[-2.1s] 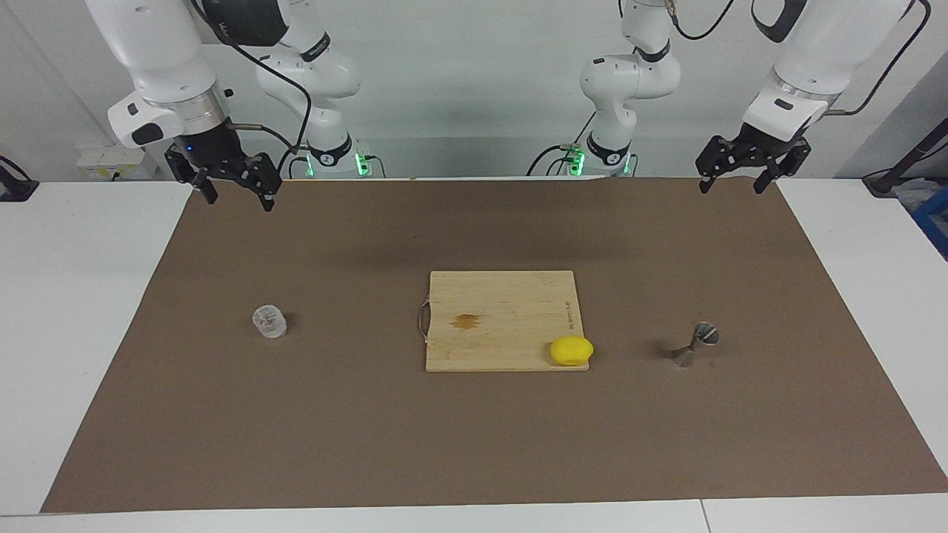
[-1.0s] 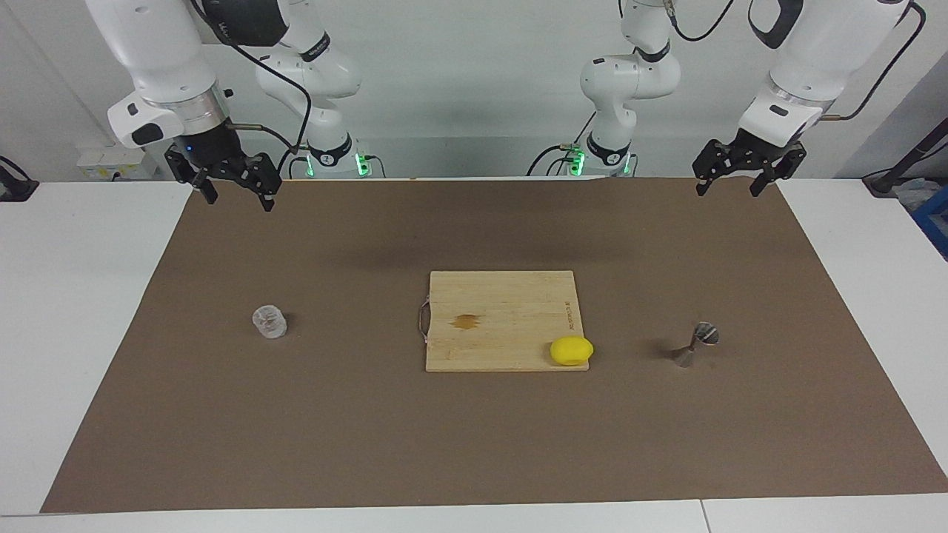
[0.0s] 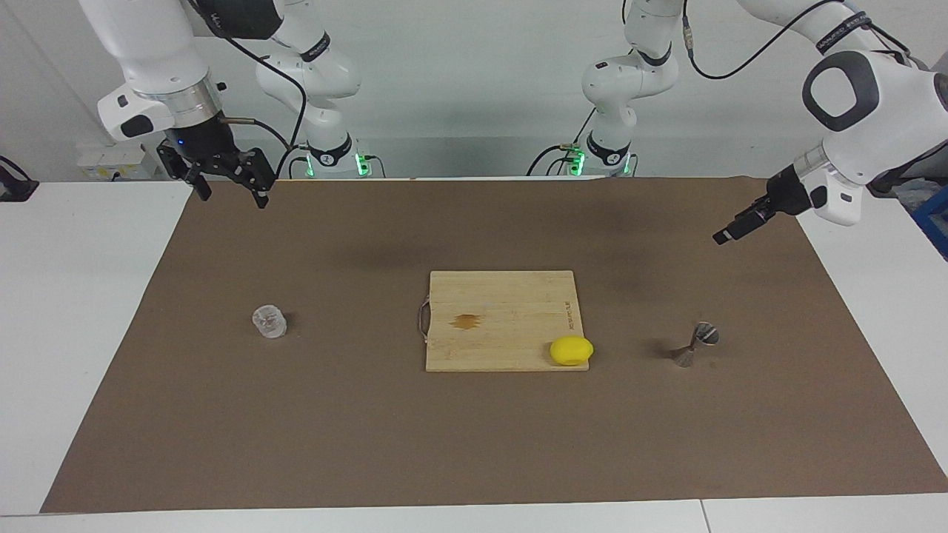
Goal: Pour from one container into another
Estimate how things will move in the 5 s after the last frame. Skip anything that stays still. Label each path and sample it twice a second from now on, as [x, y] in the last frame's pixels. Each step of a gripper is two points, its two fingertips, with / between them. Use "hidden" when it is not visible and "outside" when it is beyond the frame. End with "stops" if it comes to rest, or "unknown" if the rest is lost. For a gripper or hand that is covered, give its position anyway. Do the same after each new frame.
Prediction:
metal jigger: [698, 343] [698, 343] [698, 343] [698, 343] [698, 343] [698, 343] [698, 343] [698, 345] [698, 346] [665, 346] [584, 328]
robot's left gripper: [725, 248]/[736, 225] [741, 285]/[715, 252] [734, 316]/[701, 282] [737, 335]/[701, 302] [732, 344]/[695, 313] [730, 348]/[693, 319] [727, 350]/[692, 323] [724, 350]/[694, 327] [718, 348]/[697, 332] [692, 348]/[670, 327] [590, 323]/[576, 300]
robot's right gripper: [209, 195]/[262, 202] [211, 190]/[265, 196] [213, 192]/[268, 196] [214, 192]/[269, 196] [212, 192]/[267, 196] [212, 192]/[267, 196] [212, 192]/[267, 196] [212, 192]/[266, 196] [216, 188]/[265, 203] [215, 201]/[248, 228] [206, 232]/[214, 268]

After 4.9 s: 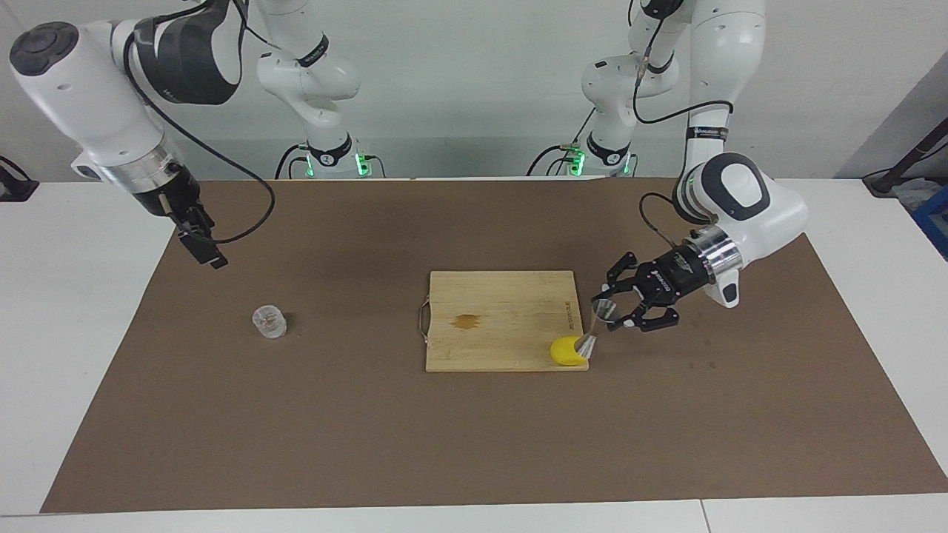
metal jigger: [595, 329] [535, 324] [488, 328] [480, 333] [470, 330] stops
small clear glass: [270, 321] [270, 321] [270, 321] [270, 321] [270, 321] [270, 321] [270, 321] [270, 320] [284, 317] [339, 315] [372, 314]
robot's left gripper: [608, 327]/[593, 304] [536, 325]/[522, 303] [493, 332]/[480, 312] [481, 334]/[469, 315] [475, 334]/[462, 314] [482, 338]/[460, 303] [485, 310]/[465, 272] [592, 319]/[577, 286] [690, 329]/[692, 298] [706, 285]/[741, 264] [685, 237]/[730, 230]
robot's right gripper: [208, 229]/[219, 264] [200, 251]/[198, 289] [222, 288]/[216, 327] [242, 305]/[239, 343] [256, 305]/[255, 341] [265, 306]/[264, 341] [270, 308]/[267, 342] [276, 316]/[274, 334] [284, 311]/[281, 331] [347, 309]/[344, 332] [399, 313]/[396, 336]

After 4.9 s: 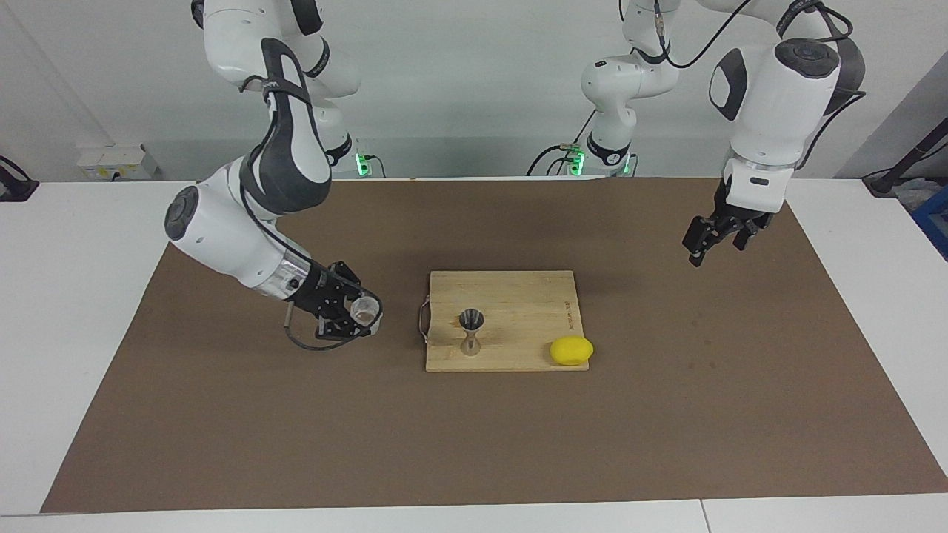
small clear glass: [366, 314] [398, 317] [430, 320] [444, 321] [439, 320] [442, 319] [442, 316] [443, 314] [439, 314] [423, 319] [371, 326]
robot's left gripper: [688, 245]/[731, 235] [686, 212]/[734, 208] [692, 197]/[741, 195] [693, 188]/[742, 187] stops
robot's right gripper: [391, 312]/[388, 335] [433, 322]/[432, 344] [443, 322]/[445, 344] [437, 315]/[442, 336] [439, 313]/[445, 333] [439, 311]/[448, 331] [440, 310]/[450, 329] [440, 308]/[450, 327] [439, 307]/[447, 327] [427, 312]/[432, 333] [372, 323]/[374, 346]

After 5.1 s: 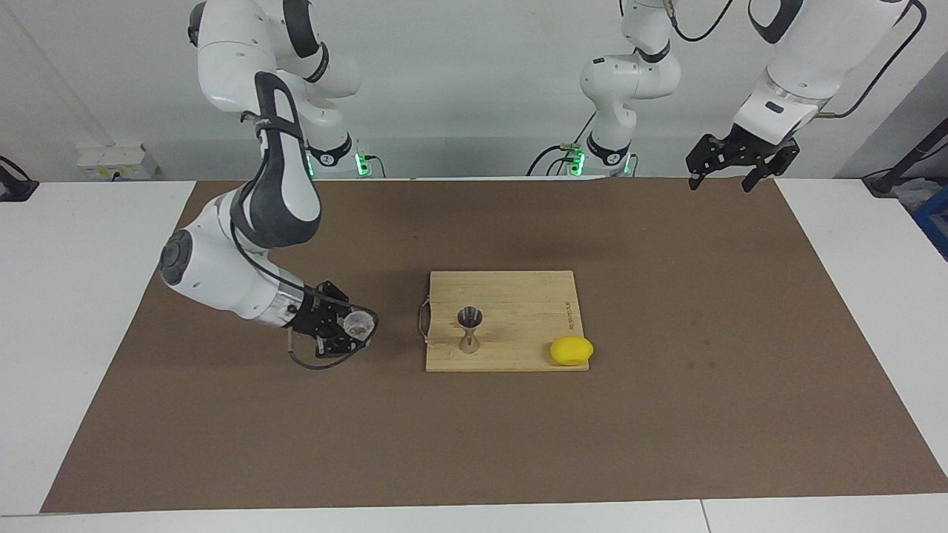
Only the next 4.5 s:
small clear glass: [357, 327] [332, 326] [307, 324] [287, 322] [298, 322] [307, 323] stops
robot's right gripper: [360, 323]/[362, 345] [309, 319]/[310, 339] [288, 318]/[287, 336] [292, 317]/[291, 336] [305, 316]/[306, 334] [303, 305]/[305, 339] [272, 281]/[284, 311] [289, 269]/[324, 284] [282, 245]/[327, 255] [248, 209]/[299, 215]

